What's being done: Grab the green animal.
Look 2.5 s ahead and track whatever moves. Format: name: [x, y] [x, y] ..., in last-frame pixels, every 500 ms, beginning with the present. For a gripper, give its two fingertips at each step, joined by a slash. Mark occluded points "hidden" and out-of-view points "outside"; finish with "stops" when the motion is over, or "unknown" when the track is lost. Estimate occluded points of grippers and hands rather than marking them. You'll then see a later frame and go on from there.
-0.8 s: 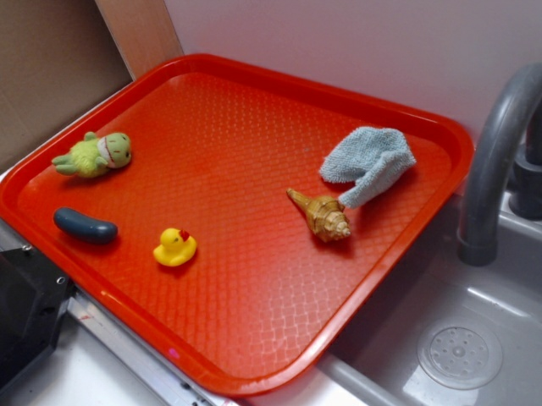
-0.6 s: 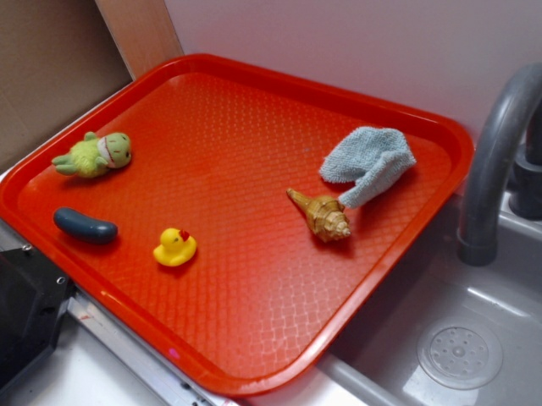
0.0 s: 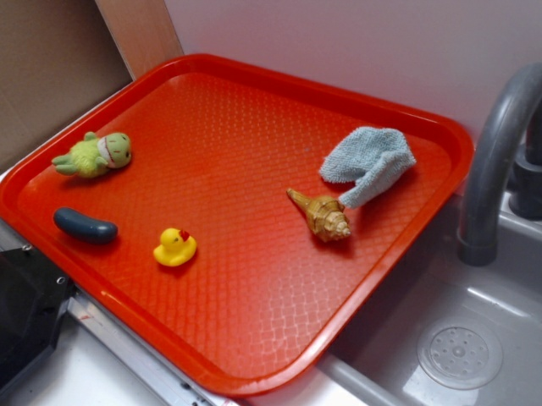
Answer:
black robot gripper: outside [36, 83]/[2, 34] [69, 137]/[14, 85] [93, 176]/[49, 124] [98, 183]/[58, 134] [102, 190]/[66, 143]

